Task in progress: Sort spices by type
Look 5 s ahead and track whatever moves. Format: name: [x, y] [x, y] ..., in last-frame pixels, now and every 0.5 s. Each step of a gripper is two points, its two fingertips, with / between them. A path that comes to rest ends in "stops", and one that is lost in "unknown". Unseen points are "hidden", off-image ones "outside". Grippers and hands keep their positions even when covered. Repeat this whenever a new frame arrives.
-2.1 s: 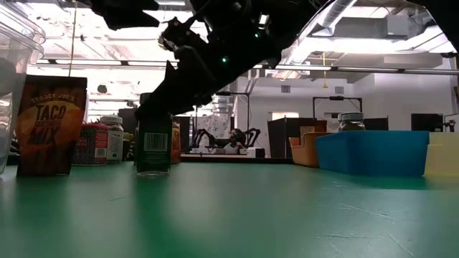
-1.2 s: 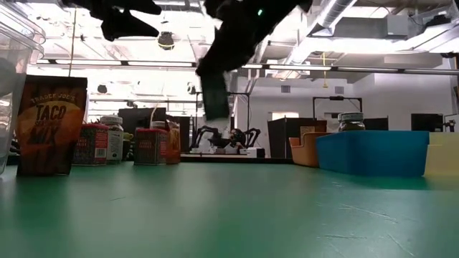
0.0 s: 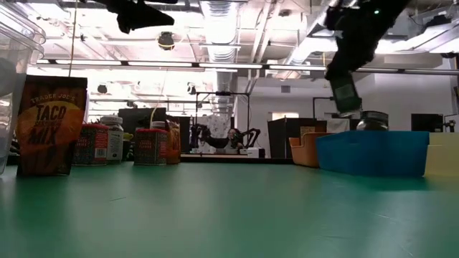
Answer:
green-labelled glass spice bottle: [344, 90] [351, 80] [352, 91] [342, 91] [341, 110] [339, 130] [339, 141] [340, 141] hidden hidden hidden
blue plastic bin: [372, 153] [372, 153] [372, 153] [372, 153] [372, 153] [372, 153] [372, 153] [372, 153] [372, 153] [370, 153] [359, 153]
robot's left gripper: [175, 20]/[179, 1] [181, 26]/[186, 6] [168, 17]/outside [168, 16]/outside [166, 17]/outside [166, 17]/outside [166, 17]/outside [156, 14]/outside stops
robot's right gripper: [326, 79]/[331, 82] [335, 72]/[341, 75] [338, 76]/[344, 80] [323, 79]/[329, 83] [320, 116]/[328, 117] [323, 136]/[332, 135] [325, 132]/[333, 133] [323, 114]/[332, 116] [338, 133]/[347, 133] [329, 152]/[337, 150] [329, 170]/[333, 165]

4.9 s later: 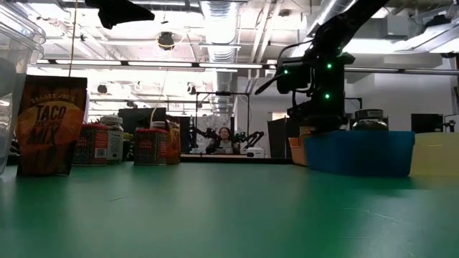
green-labelled glass spice bottle: hidden hidden [323, 103] [270, 33] [234, 4] [221, 1] [209, 1] [209, 4] [209, 13] [214, 29] [214, 32]
robot's left gripper: [155, 15]/outside [155, 13]/outside [166, 15]/outside [196, 34]/[195, 18] [213, 30]/[214, 7] [221, 11]/outside [222, 5]/outside [221, 10]/outside [216, 35]/[217, 26] [213, 53]/[214, 46] [213, 54]/[214, 47]
robot's right gripper: [327, 169]/[332, 164] [331, 163]/[335, 159] [318, 116]/[323, 117] [253, 28]/[258, 38] outside outside outside outside outside/[219, 12] [225, 13]/[228, 28] [216, 9]/[220, 27]

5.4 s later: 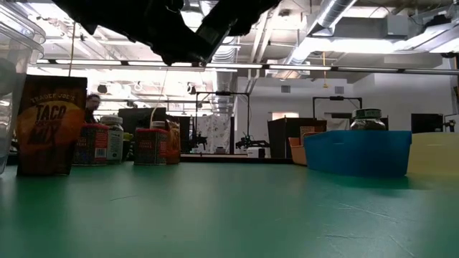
green-labelled glass spice bottle: [214, 34] [215, 42] [247, 56] [283, 80] [309, 106] [334, 132] [342, 140] stops
robot's left gripper: [212, 58]/[213, 50] [209, 63]/[211, 55] [205, 71]/[210, 63] [204, 69]/[209, 62] [202, 72]/[206, 67] [202, 72]/[206, 67] [202, 72]/[206, 67] [202, 72]/[206, 67] [202, 73]/[206, 67] [187, 77]/[192, 73] [154, 88]/[162, 85]
robot's right gripper: [203, 23]/[207, 37] [201, 34]/[203, 42] [225, 53]/[227, 59] [284, 88]/[288, 91] [315, 115]/[318, 115] [330, 129]/[338, 129] [338, 141]/[347, 140] [337, 139]/[346, 139] [331, 122]/[339, 123] [294, 95]/[301, 100] [264, 73]/[271, 79]

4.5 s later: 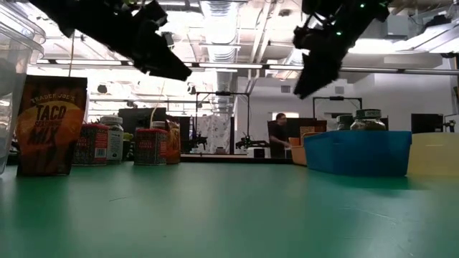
red smoked paprika tin: [150, 147] [150, 147] [150, 147] [150, 147] [150, 147] [150, 147] [150, 147] [150, 147] [148, 146] [162, 135] [177, 133]
robot's left gripper: [187, 77]/[192, 73] [154, 88]/[162, 85] [151, 100]/[158, 96] [151, 99]/[154, 98] [158, 112]/[151, 117] [155, 128]/[145, 132] [160, 127]/[150, 132] [155, 136]/[143, 141] [151, 138]/[141, 141] [163, 130]/[155, 131] [182, 117]/[175, 116]
robot's right gripper: [294, 95]/[301, 100] [264, 73]/[271, 79] [264, 70]/[269, 77] [264, 70]/[269, 77] [261, 62]/[266, 71] [260, 60]/[265, 68] [260, 63]/[264, 70] [260, 63]/[264, 70] [260, 63]/[264, 70] [260, 63]/[264, 70] [259, 54]/[263, 65]

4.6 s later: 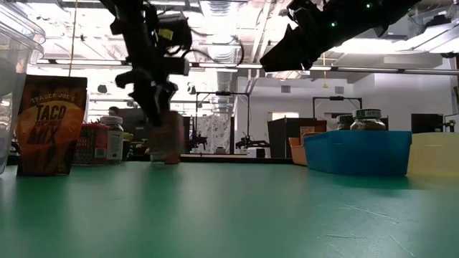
red smoked paprika tin: [166, 132] [179, 133] [193, 135] [196, 142] [194, 147] [194, 147] [194, 147] [194, 147] [194, 147] [194, 147] [201, 143]
robot's left gripper: [168, 124]/[161, 125] [184, 124]/[175, 123] [201, 127]/[193, 127] [199, 126]/[192, 127] [201, 103]/[194, 102] [199, 65]/[200, 59] [210, 38]/[213, 27] [186, 40]/[186, 29] [176, 47]/[178, 41] [153, 31]/[154, 20] [152, 31]/[153, 19]
robot's right gripper: [260, 63]/[264, 70] [259, 53]/[263, 64] [270, 49]/[273, 60] [272, 53]/[274, 63] [274, 57]/[276, 66] [275, 59]/[277, 69] [265, 58]/[269, 69] [210, 88]/[216, 91] [187, 107]/[195, 111] [178, 123]/[187, 125] [182, 135]/[189, 136]

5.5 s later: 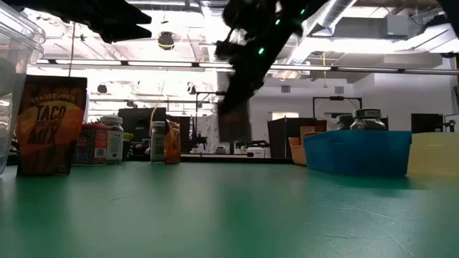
red smoked paprika tin: [234, 121] [298, 98] [343, 108] [360, 117] [360, 131] [359, 144] hidden hidden hidden hidden hidden
robot's left gripper: [151, 33]/[152, 21] [151, 32]/[153, 21] [152, 30]/[153, 17] [152, 26]/[154, 6] [154, 25]/[152, 3] [153, 29]/[151, 7] [146, 39]/[144, 20] [122, 61]/[131, 55] [85, 89]/[75, 86] [86, 102]/[70, 99] [88, 117]/[72, 117]
robot's right gripper: [220, 114]/[225, 115] [290, 91]/[296, 90] [331, 107]/[345, 105] [344, 112]/[360, 110] [348, 145]/[364, 140] [347, 139]/[367, 134] [318, 97]/[334, 95] [275, 63]/[286, 66] [274, 65]/[284, 68] [274, 64]/[283, 66] [271, 59]/[280, 62]

